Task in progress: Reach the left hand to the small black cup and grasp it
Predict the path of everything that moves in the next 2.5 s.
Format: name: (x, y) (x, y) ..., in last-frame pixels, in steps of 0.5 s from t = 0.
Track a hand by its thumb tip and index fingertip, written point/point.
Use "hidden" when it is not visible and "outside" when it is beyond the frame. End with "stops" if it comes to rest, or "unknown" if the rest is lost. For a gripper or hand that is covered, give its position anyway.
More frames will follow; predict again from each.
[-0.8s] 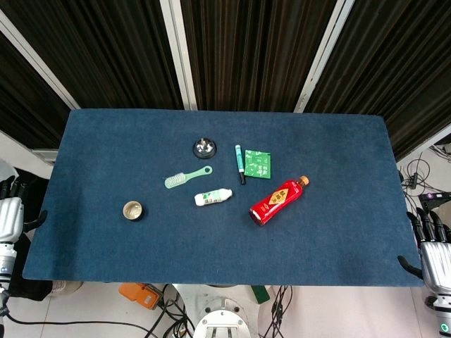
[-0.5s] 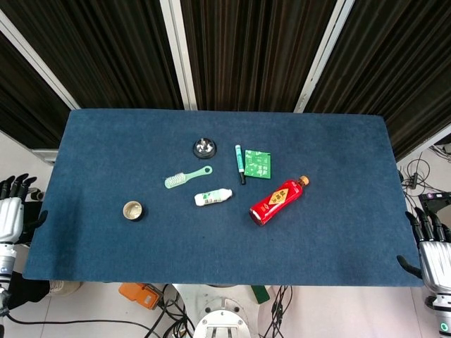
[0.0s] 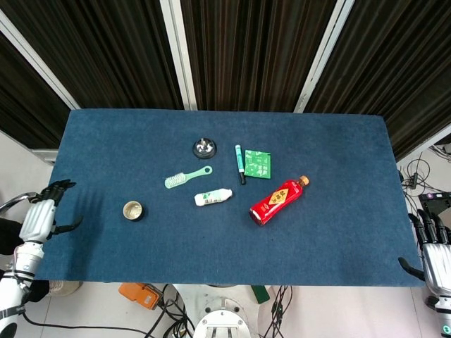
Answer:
left robot hand: (82, 217)/(75, 183) (117, 223)/(110, 189) (126, 223)/(118, 192) (137, 224)/(130, 194) (142, 219)/(139, 198) (141, 216)/(140, 199)

